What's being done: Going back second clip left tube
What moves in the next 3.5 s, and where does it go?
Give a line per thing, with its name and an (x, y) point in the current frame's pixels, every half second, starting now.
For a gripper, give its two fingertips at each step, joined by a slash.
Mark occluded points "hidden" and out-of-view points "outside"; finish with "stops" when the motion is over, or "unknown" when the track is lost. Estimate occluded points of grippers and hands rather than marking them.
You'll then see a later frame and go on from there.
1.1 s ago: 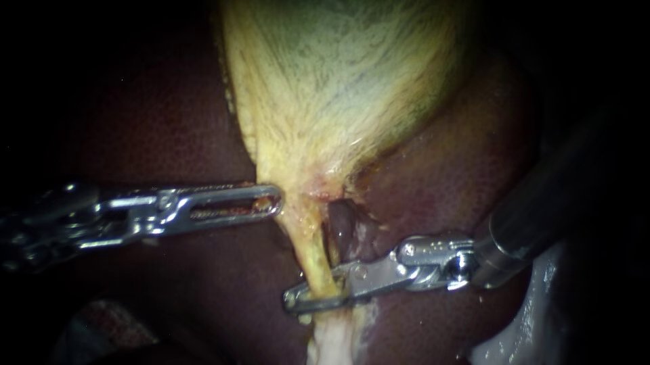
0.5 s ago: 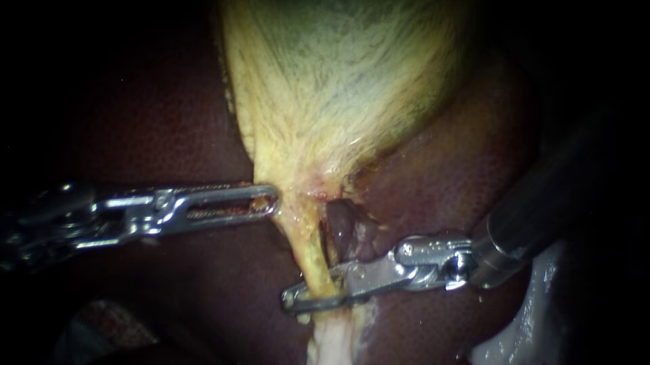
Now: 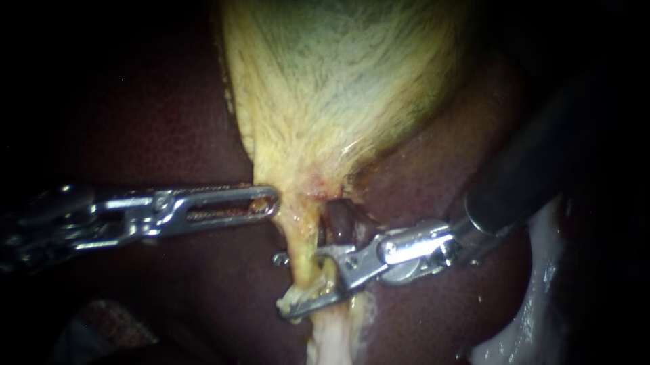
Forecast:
left gripper: (278, 202)/(275, 195) (278, 202)/(275, 195) (278, 203)/(275, 196) (278, 203)/(275, 196) (276, 203)/(273, 196) (278, 202)/(275, 195) (297, 201)/(293, 194) (315, 201)/(311, 194)
right gripper: (275, 261)/(285, 317) (270, 272)/(281, 329) (264, 284)/(277, 341) (285, 275)/(298, 332) (324, 251)/(335, 310) (378, 215)/(387, 277) (390, 207)/(399, 270) (391, 208)/(400, 271)

